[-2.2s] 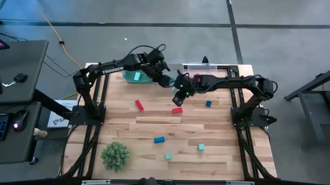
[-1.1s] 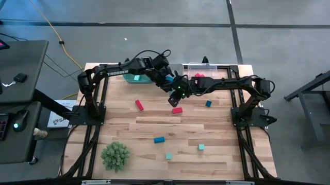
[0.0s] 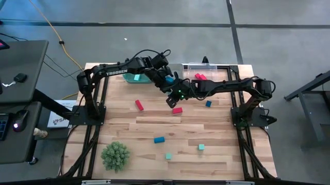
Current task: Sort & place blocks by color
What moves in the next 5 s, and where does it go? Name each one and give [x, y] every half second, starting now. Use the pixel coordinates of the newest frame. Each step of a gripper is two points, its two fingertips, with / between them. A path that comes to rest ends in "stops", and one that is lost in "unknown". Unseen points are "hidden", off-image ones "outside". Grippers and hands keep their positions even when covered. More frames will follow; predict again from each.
teal block: [168, 94] [168, 93] [168, 92] [166, 89] hidden hidden hidden hidden hidden hidden [148, 75]
robot's left gripper: [170, 93]/[170, 93] [170, 93]/[170, 93] [169, 91]/[169, 91] [166, 85]/[166, 85] [155, 68]/[155, 68] [143, 62]/[143, 62] [147, 65]/[147, 65] [150, 70]/[150, 70] [150, 75]/[150, 75] [149, 73]/[150, 74] [148, 70]/[150, 71]
robot's right gripper: [168, 94]/[170, 91] [168, 95]/[171, 92] [168, 95]/[172, 91] [170, 90]/[174, 86] [173, 83]/[178, 80] [175, 79]/[181, 75] [176, 78]/[181, 74] [176, 78]/[181, 74] [176, 79]/[181, 75] [176, 80]/[181, 76] [175, 87]/[179, 83]

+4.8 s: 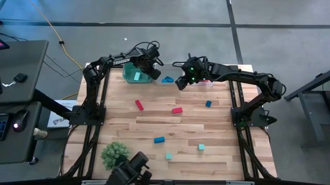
robot's left gripper: [149, 73]/[150, 74] [147, 66]/[149, 67] [143, 66]/[144, 68] [140, 66]/[141, 67] stops
robot's right gripper: [175, 82]/[180, 79] [176, 94]/[180, 90] [176, 101]/[179, 96] [177, 107]/[179, 99] [178, 111]/[178, 103] [179, 114]/[179, 107] [179, 114]/[179, 107] [180, 115]/[181, 112] [182, 108]/[184, 105] [190, 90]/[191, 87] [198, 75]/[200, 72]

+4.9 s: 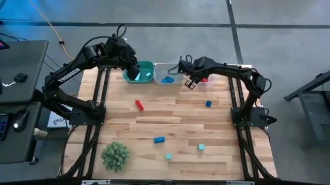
robot's left gripper: [139, 64]/[140, 66] [137, 64]/[140, 68] [137, 64]/[140, 68] [137, 64]/[140, 68] [136, 64]/[140, 68] [136, 64]/[140, 68] [140, 74]/[144, 79] [147, 94]/[150, 101] [153, 115]/[155, 123] [157, 125]/[158, 133] [159, 130]/[160, 139]
robot's right gripper: [196, 77]/[199, 74] [203, 70]/[206, 68] [206, 77]/[208, 75] [205, 79]/[207, 76] [205, 78]/[209, 74] [204, 73]/[208, 70] [202, 62]/[206, 58] [199, 57]/[204, 53] [197, 63]/[202, 60] [194, 67]/[199, 64] [194, 68]/[199, 64]

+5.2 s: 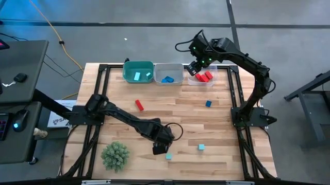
robot's left gripper: [160, 133]/[161, 141] [160, 135]/[162, 143] [160, 136]/[161, 143] [161, 139]/[161, 140] [165, 128]/[165, 128] [173, 99]/[173, 99] [174, 71]/[174, 71] [169, 64]/[169, 64] [170, 72]/[170, 72] [169, 76]/[169, 76] [168, 76]/[170, 78]
robot's right gripper: [194, 68]/[199, 64] [195, 69]/[200, 65] [196, 69]/[201, 66] [196, 69]/[201, 66] [197, 68]/[201, 64] [199, 66]/[204, 61] [200, 63]/[204, 58] [198, 60]/[201, 56] stops

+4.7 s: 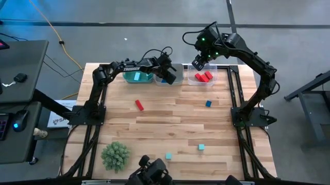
robot's left gripper: [168, 76]/[169, 77] [167, 76]/[170, 78] [167, 68]/[171, 71] [166, 60]/[169, 64] [157, 65]/[159, 69] [156, 68]/[158, 73] [154, 70]/[156, 75] stops
robot's right gripper: [197, 60]/[201, 55] [197, 61]/[201, 57] [200, 69]/[203, 65] [201, 72]/[205, 68] [197, 82]/[201, 79] [193, 93]/[199, 90] [193, 108]/[199, 105] [204, 130]/[209, 124] [204, 147]/[206, 141] [203, 150]/[203, 142] [201, 151]/[201, 143]

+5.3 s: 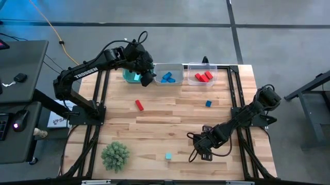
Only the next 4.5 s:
teal cube: hidden hidden hidden hidden hidden [170, 106] hidden [166, 71] [164, 70] [162, 68]
robot's left gripper: [154, 70]/[156, 75] [154, 70]/[156, 75] [154, 70]/[156, 75] [154, 70]/[156, 75] [154, 70]/[156, 75] [153, 71]/[154, 77] [153, 71]/[154, 77] [155, 69]/[156, 75] [158, 66]/[159, 72] [159, 65]/[160, 71]
robot's right gripper: [201, 150]/[202, 143] [203, 152]/[203, 144] [202, 152]/[202, 145] [202, 151]/[202, 148] [186, 141]/[187, 137] [174, 119]/[175, 115] [171, 96]/[171, 92] [169, 80]/[169, 77] [163, 74]/[163, 70] [161, 73]/[161, 69]

